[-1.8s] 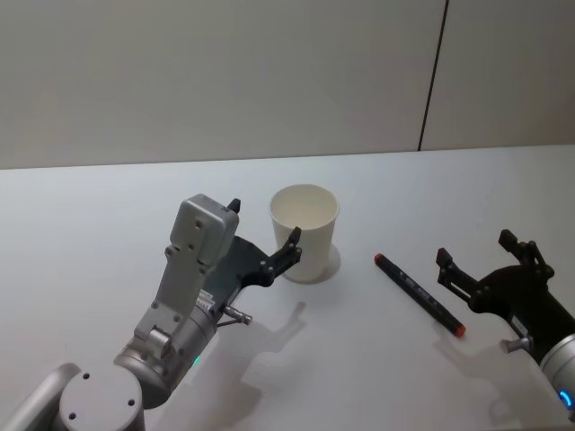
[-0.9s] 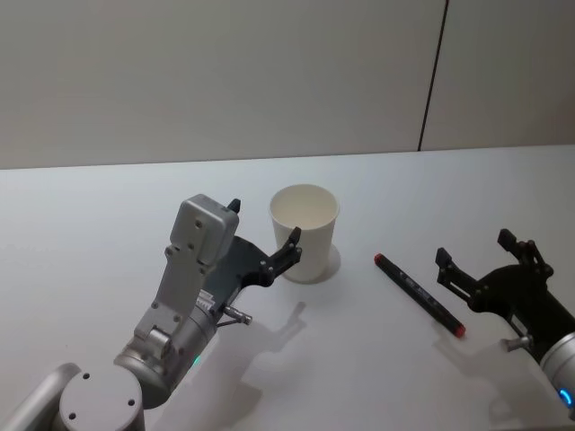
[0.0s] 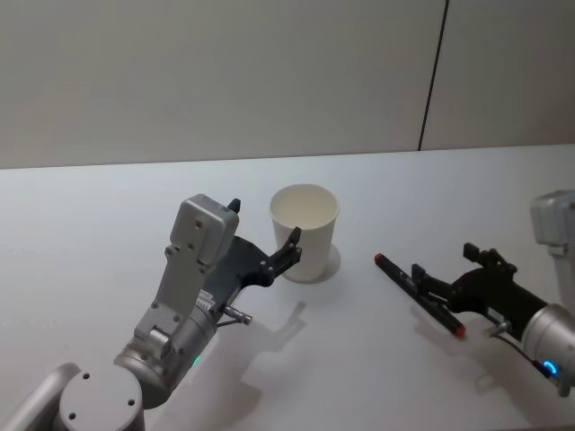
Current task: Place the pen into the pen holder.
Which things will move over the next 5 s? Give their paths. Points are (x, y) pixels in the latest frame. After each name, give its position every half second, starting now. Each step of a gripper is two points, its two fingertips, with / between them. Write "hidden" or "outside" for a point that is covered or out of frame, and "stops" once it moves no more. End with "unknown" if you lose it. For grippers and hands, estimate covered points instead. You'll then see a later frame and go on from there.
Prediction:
black marker with red ends: (420, 295) (420, 295) (420, 295) (417, 297) (414, 297) (414, 285) (413, 240) (405, 201) (384, 171) (358, 146) (338, 130)
robot's right gripper: (415, 274)/(464, 252) (400, 283)/(447, 265) (384, 289)/(424, 273) (386, 291)/(407, 282) (391, 295)/(405, 288) (398, 275)/(407, 270) (402, 234)/(412, 228) (395, 197)/(406, 190) (370, 169)/(381, 162) (344, 140)/(354, 133) (327, 130)/(338, 123)

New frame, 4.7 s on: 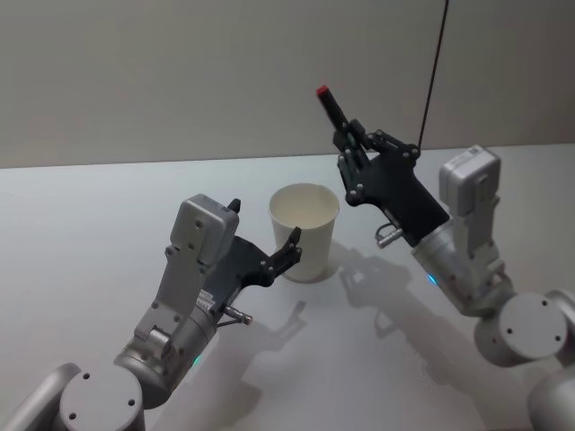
black marker with red ends: (348, 136) (330, 127) (310, 123) (292, 141) (290, 198) (295, 210) stops
robot's left gripper: (236, 207)/(293, 236) (236, 207)/(293, 236) (236, 207)/(293, 236) (236, 207)/(293, 236) (236, 207)/(293, 236) (236, 207)/(293, 236) (236, 207)/(293, 236) (236, 207)/(293, 236) (236, 207)/(293, 236) (236, 207)/(293, 236) (226, 217)/(282, 245)
robot's right gripper: (338, 136)/(349, 129) (320, 125)/(330, 119) (298, 120)/(308, 114) (280, 123)/(289, 117) (261, 126)/(288, 108) (248, 126)/(298, 94) (270, 122)/(325, 90) (338, 134)/(401, 109) (412, 171)/(482, 155) (439, 198)/(511, 185) (446, 206)/(519, 194)

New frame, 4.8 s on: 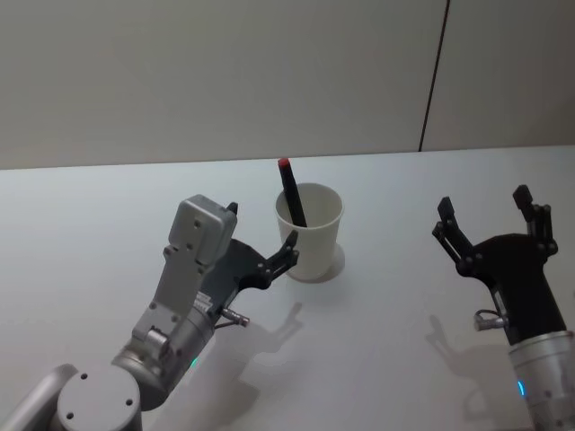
black and clear click pen: hidden hidden (189, 295) (189, 295) (188, 295) (185, 295) (183, 295) (181, 275) (175, 230) (169, 184) (190, 152)
robot's left gripper: (233, 210)/(290, 239) (209, 236)/(265, 260) (176, 270)/(232, 288) (154, 292)/(209, 308) (154, 301)/(192, 313) (165, 313)/(176, 316) (168, 318)/(177, 320) (162, 296)/(171, 298) (146, 254)/(155, 256) (144, 210)/(154, 212) (170, 179)/(180, 183)

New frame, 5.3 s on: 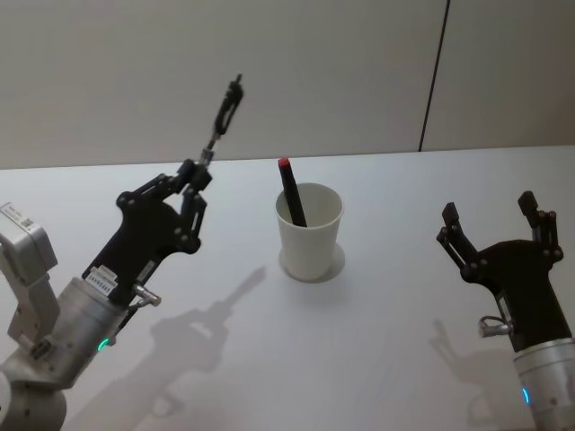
black and clear click pen: (215, 137) (268, 141) (300, 164) (319, 181) (321, 185) stops
robot's left gripper: (196, 170)/(205, 175) (243, 171)/(251, 179) (277, 189)/(282, 199) (289, 200)/(294, 211) (292, 203)/(297, 215) stops
robot's right gripper: (449, 209)/(522, 198) (449, 209)/(522, 198) (449, 209)/(522, 198) (447, 210)/(519, 197) (419, 211)/(488, 192) (380, 218)/(445, 190) (339, 233)/(395, 195) (318, 235)/(364, 189) (344, 206)/(379, 164) (362, 195)/(395, 156) (367, 192)/(400, 155)

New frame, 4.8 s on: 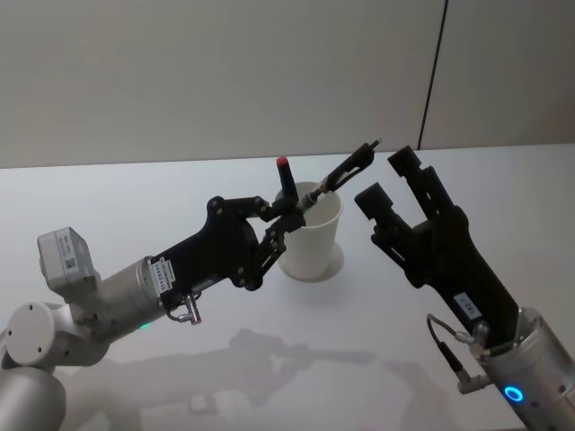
black and clear click pen: (322, 187) (322, 187) (322, 187) (322, 187) (322, 186) (322, 185) (322, 184) (325, 181) (337, 173) (349, 165) (361, 156)
robot's left gripper: (293, 205)/(298, 216) (293, 205)/(298, 216) (293, 205)/(298, 216) (293, 205)/(298, 216) (293, 205)/(298, 216) (293, 205)/(298, 216) (293, 200)/(302, 220) (289, 182)/(311, 236) (283, 174)/(314, 246) stops
robot's right gripper: (366, 193)/(399, 155) (366, 189)/(399, 154) (351, 183)/(385, 151) (339, 172)/(366, 149) (343, 165)/(353, 158) (344, 163)/(350, 159) (344, 161)/(350, 157) (345, 158)/(351, 154) (347, 156)/(354, 152) (354, 150)/(363, 145) (364, 140)/(374, 134)

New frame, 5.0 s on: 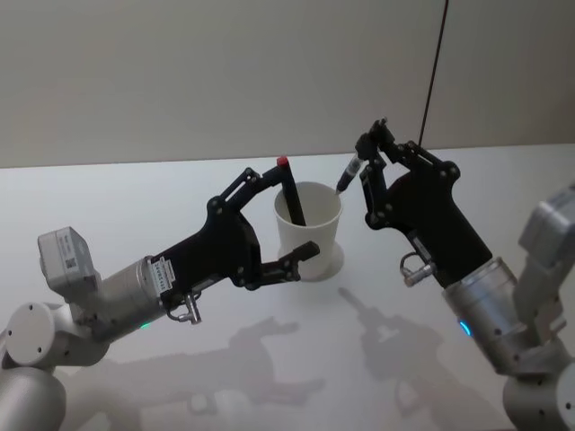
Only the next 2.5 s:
black and clear click pen: (361, 156) (364, 151) (351, 160) (332, 198) (311, 214) (311, 214)
robot's right gripper: (364, 140)/(374, 134) (363, 134)/(373, 129) (351, 143)/(361, 137) (327, 145)/(342, 136) (306, 147)/(345, 125) (296, 151)/(352, 120)

